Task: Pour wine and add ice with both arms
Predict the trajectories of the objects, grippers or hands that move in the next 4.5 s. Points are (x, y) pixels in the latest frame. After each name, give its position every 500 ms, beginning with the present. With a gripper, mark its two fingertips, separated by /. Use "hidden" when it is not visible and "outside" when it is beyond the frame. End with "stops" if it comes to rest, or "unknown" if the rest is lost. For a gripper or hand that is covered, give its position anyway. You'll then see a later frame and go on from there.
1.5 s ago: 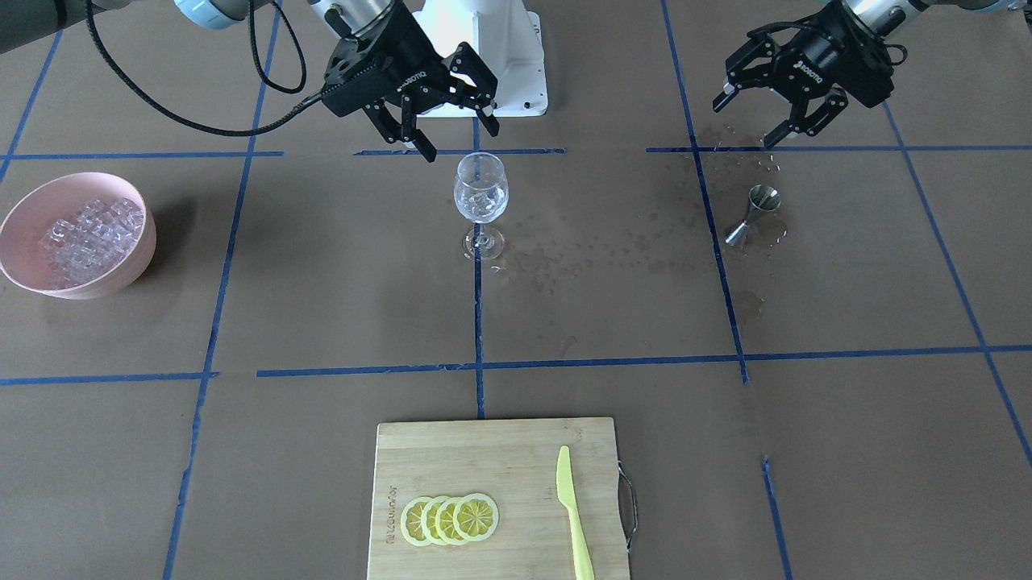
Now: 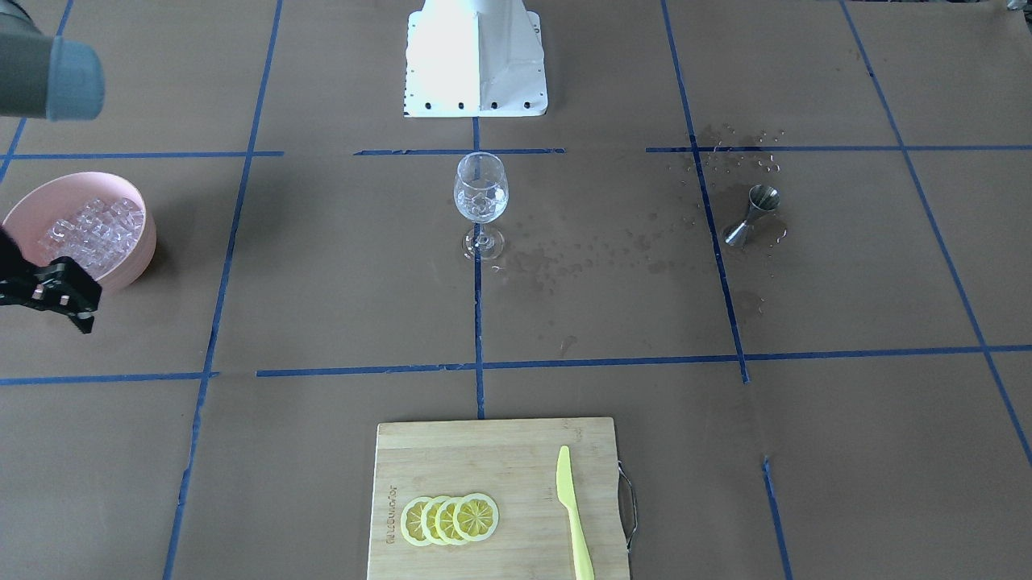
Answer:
robot's right gripper: (88, 331)/outside outside outside outside outside stops

